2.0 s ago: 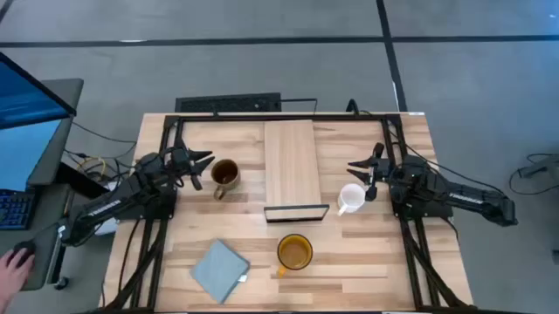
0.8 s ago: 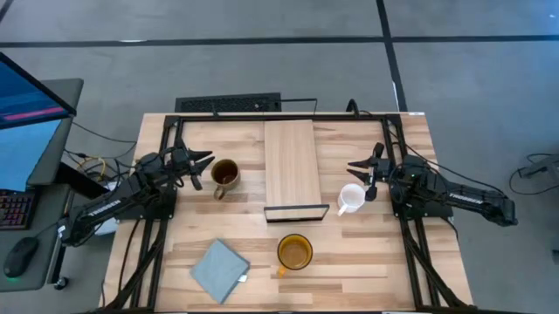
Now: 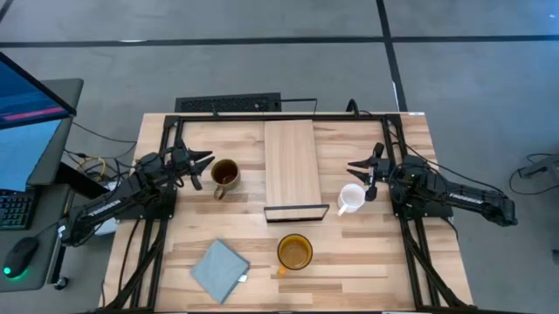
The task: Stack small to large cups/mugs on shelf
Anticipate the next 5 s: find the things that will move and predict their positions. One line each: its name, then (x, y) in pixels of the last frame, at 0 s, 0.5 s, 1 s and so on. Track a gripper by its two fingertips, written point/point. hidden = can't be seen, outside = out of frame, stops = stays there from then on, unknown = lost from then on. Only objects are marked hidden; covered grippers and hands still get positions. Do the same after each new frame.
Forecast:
robot's right gripper: (347, 170)/(349, 163) (347, 170)/(349, 163) (347, 170)/(349, 163) (347, 170)/(349, 163) (347, 170)/(349, 163) (350, 165)/(351, 158) (369, 147)/(371, 140) (372, 136)/(375, 130) (374, 132)/(377, 127) stops

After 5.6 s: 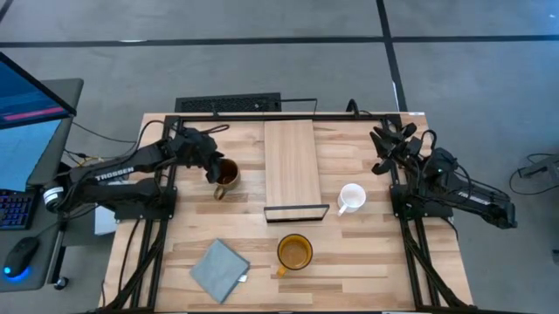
robot's left gripper: (225, 155)/(227, 159) (222, 157)/(224, 161) (212, 165)/(215, 168) (207, 185)/(211, 187) (212, 194)/(216, 196) (211, 195)/(219, 197) (222, 193)/(230, 196) (219, 195)/(227, 198) (213, 191)/(222, 194) stops

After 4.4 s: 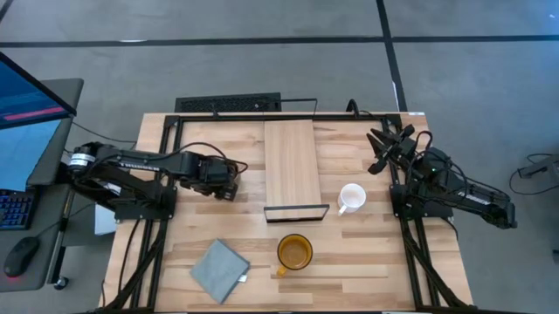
olive ceramic mug: (225, 177) hidden hidden hidden hidden hidden hidden hidden (245, 160) (254, 149) (269, 129)
robot's left gripper: (214, 190)/(223, 193) (216, 192)/(222, 195) (219, 193)/(221, 194) (219, 193)/(221, 194) (219, 193)/(222, 194) (219, 193)/(223, 195) (219, 194)/(222, 196) (219, 191)/(222, 192) (226, 185)/(228, 186) (239, 151)/(241, 153) (250, 135)/(251, 137)

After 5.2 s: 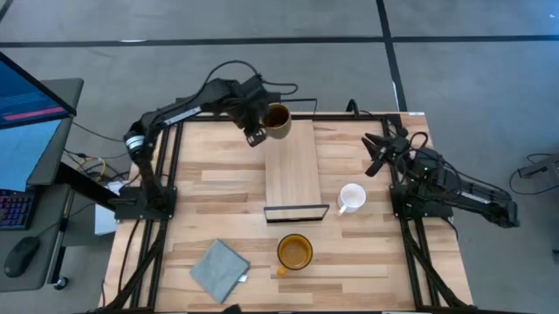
olive ceramic mug: (275, 121) (285, 128) (289, 128) (289, 129) (289, 130) stops
robot's left gripper: (257, 129)/(258, 131) (266, 131)/(266, 133) (270, 128)/(270, 130) (270, 129)/(271, 131) (272, 134)/(272, 136) (271, 135)/(271, 137) stops

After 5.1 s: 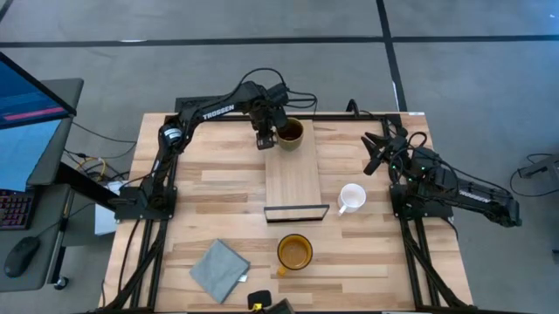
robot's left gripper: (267, 136)/(268, 139) (266, 134)/(268, 142) (267, 121)/(268, 130) (266, 130)/(269, 139) (271, 163)/(274, 173) (268, 197)/(273, 208) (280, 234)/(285, 247) (277, 248)/(284, 260) (277, 259)/(285, 268) (276, 263)/(285, 272) (279, 266)/(288, 275)

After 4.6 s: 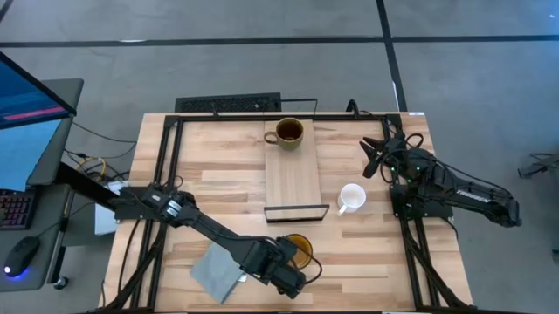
robot's left gripper: (278, 266)/(287, 274) (278, 263)/(287, 271) (278, 263)/(287, 271) (282, 270)/(290, 278) (281, 273)/(289, 281) (282, 270)/(291, 277) (281, 266)/(290, 273) (283, 268)/(287, 271) (283, 267)/(287, 270) (282, 265)/(286, 269) (276, 259)/(280, 263)

